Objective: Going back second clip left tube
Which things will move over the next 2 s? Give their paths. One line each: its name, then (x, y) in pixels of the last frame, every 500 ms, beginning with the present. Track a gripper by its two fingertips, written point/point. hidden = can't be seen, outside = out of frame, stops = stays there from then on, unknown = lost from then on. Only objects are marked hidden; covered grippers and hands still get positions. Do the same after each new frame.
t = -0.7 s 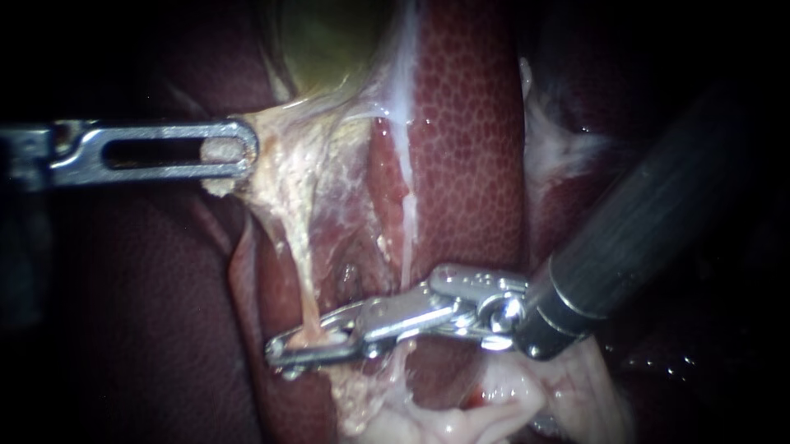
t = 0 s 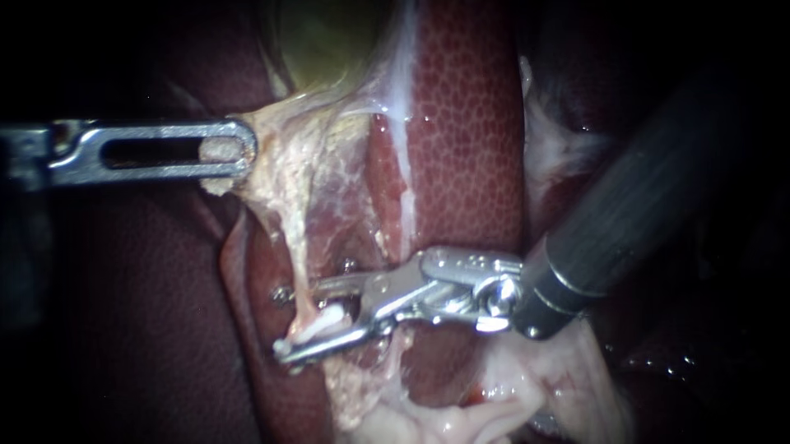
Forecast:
white surgical clip: (311, 331) (330, 323) (314, 335) (319, 335) (333, 335)
gallbladder neck tissue with duct: (289, 176) (290, 177) (288, 178) (292, 178) (311, 183)
left gripper: (257, 146)/(251, 155) (254, 146)/(248, 156) (253, 147)/(247, 157) (257, 148)/(250, 158) (280, 154)/(274, 164)
right gripper: (274, 296)/(279, 356) (321, 271)/(320, 338) (340, 259)/(348, 331) (411, 231)/(423, 307) (476, 201)/(490, 281)

